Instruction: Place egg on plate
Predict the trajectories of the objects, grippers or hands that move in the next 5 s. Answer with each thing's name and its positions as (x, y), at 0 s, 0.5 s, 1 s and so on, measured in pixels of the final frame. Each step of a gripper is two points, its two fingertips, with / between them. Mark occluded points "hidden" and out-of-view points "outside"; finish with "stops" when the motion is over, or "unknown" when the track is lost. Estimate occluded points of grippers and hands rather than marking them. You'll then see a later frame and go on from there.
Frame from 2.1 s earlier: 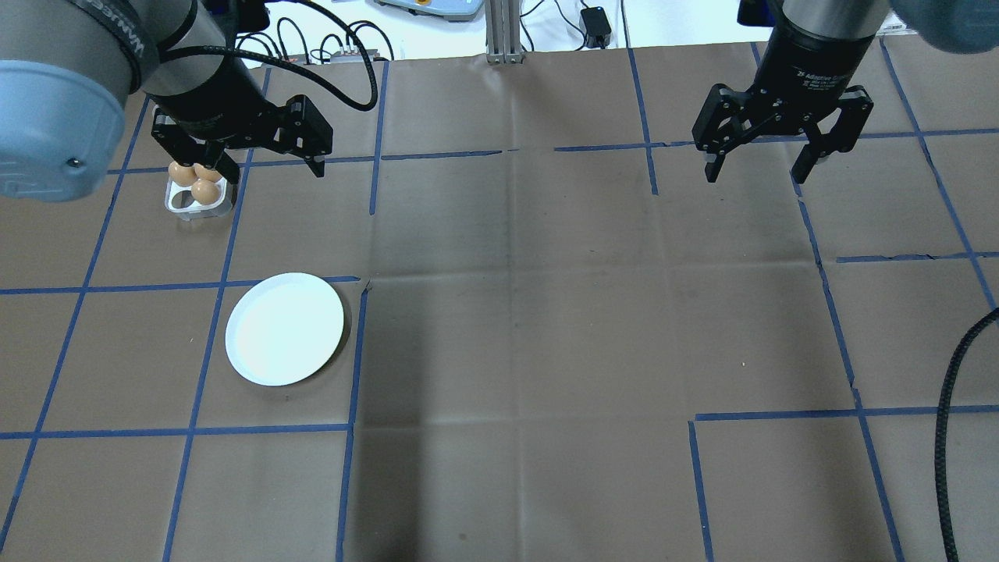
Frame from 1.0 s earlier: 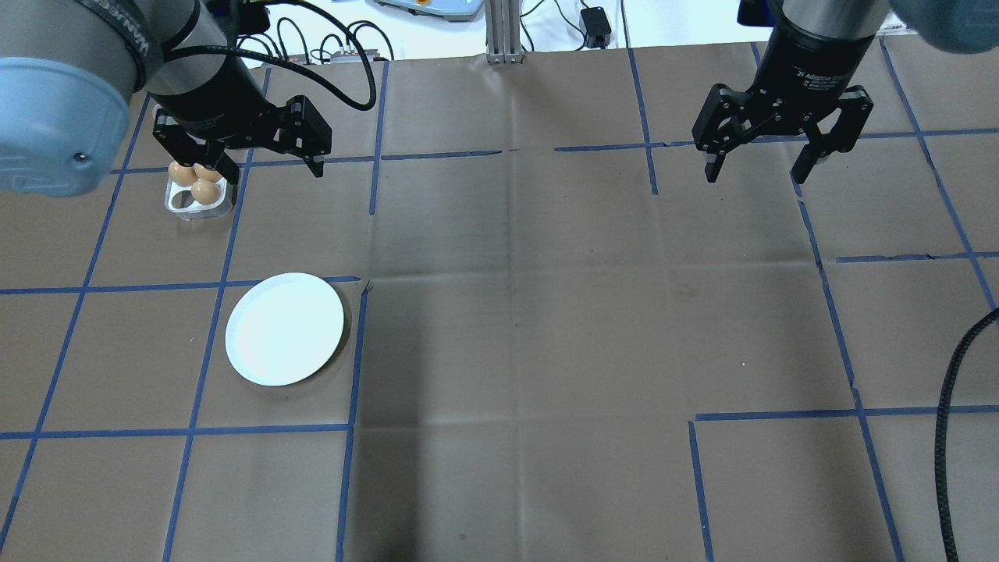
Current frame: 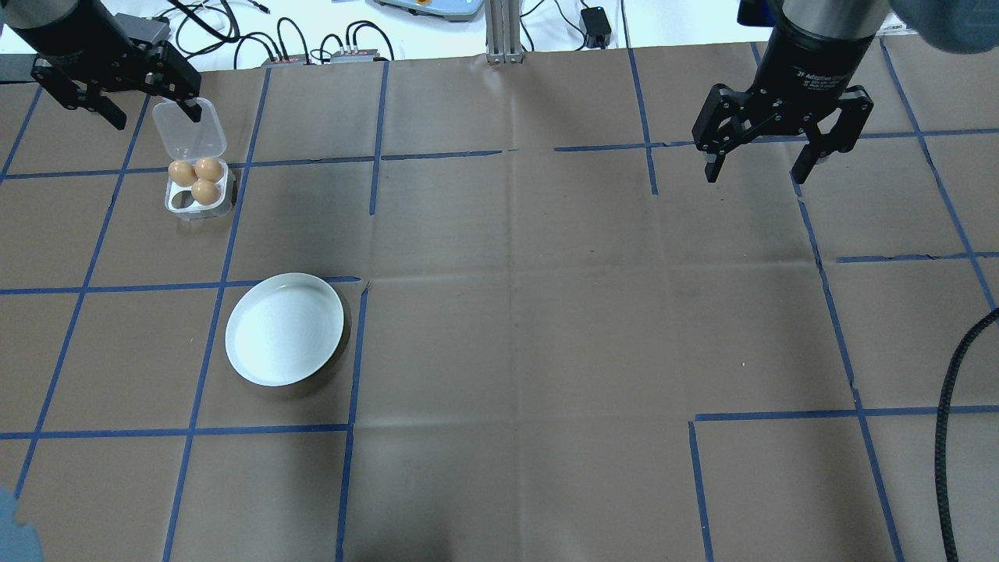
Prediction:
brown egg: (204, 192) (204, 192) (204, 192) (204, 192) (204, 192) (204, 192) (204, 192) (204, 192) (201, 189) (182, 182) (227, 202)
robot's left gripper: (127, 125)/(198, 119) (104, 112)/(167, 111) (127, 142)/(181, 143) (154, 170)/(204, 171) (170, 188)/(218, 189) (178, 189)/(218, 190) (187, 191)/(219, 191) (197, 193)/(215, 193) (196, 189)/(209, 189) (176, 180)/(190, 180) (215, 197)/(230, 196)

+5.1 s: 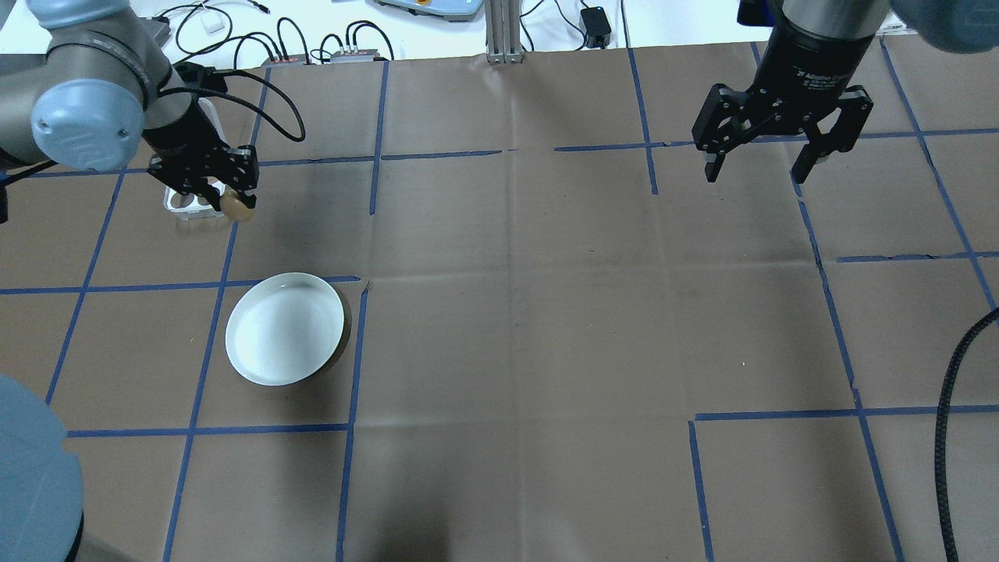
brown egg: (236, 206) (276, 280) (282, 297) (280, 294) stops
robot's left gripper: (229, 208)/(244, 206) (272, 282)/(287, 280) (263, 298)/(303, 294) (245, 298)/(302, 294) (213, 254)/(275, 251) (177, 189)/(240, 186) (153, 160)/(211, 169) (111, 154)/(163, 171) (140, 120)/(172, 153) (164, 131)/(179, 167) (180, 150)/(188, 185)

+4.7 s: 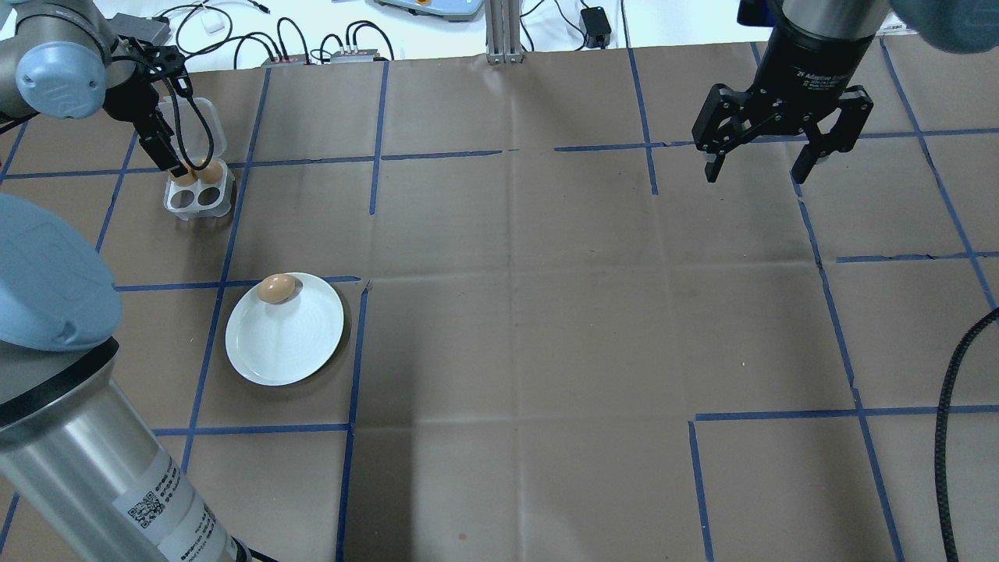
brown egg: (183, 172) (183, 172) (183, 172) (183, 172) (183, 172) (184, 169) (168, 160) (155, 179) (207, 234) (269, 279) (285, 293)
robot's left gripper: (171, 140)/(183, 175) (180, 153)/(188, 188) (176, 158)/(184, 191) (179, 162)/(186, 187) (183, 165)/(188, 182) (187, 163)/(191, 178) (170, 149)/(175, 164) (152, 167)/(161, 180) (193, 227)/(211, 232) (260, 277)/(281, 277) (268, 295)/(313, 291)

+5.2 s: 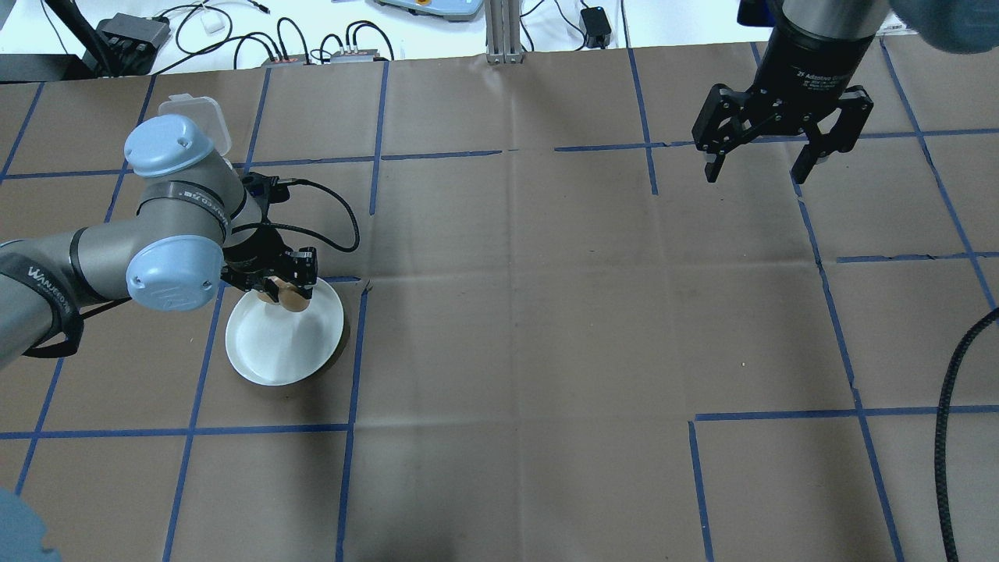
robot's left gripper: (264, 295)/(319, 290) (257, 284)/(314, 279) (231, 255)/(293, 248) (200, 211)/(264, 203) (164, 150)/(225, 142) (153, 136)/(207, 132) (180, 155)/(227, 153) (190, 164)/(232, 164) (197, 168)/(228, 168) (205, 168)/(221, 168) (205, 165)/(215, 165)

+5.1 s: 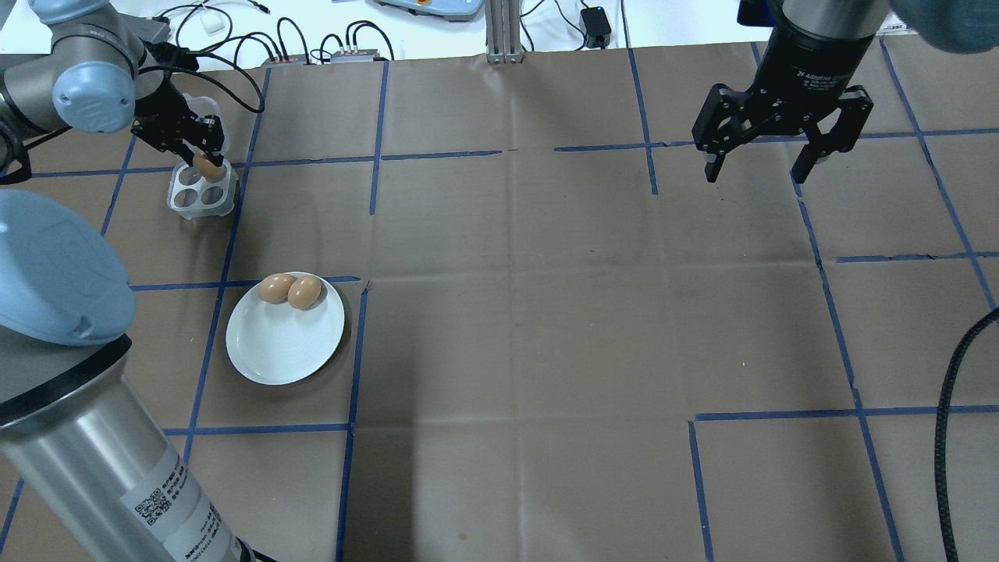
brown egg: (208, 167) (184, 158) (201, 203) (269, 290) (283, 312) (265, 320) (250, 335) (244, 334) stops
robot's left gripper: (203, 163)/(213, 163) (175, 150)/(184, 150) (200, 202)/(209, 201) (267, 290)/(276, 290) (255, 310)/(303, 306) (237, 294)/(294, 290) (202, 273)/(268, 266) (206, 259)/(279, 249) (224, 220)/(303, 208) (251, 200)/(330, 196) (243, 201)/(321, 203)

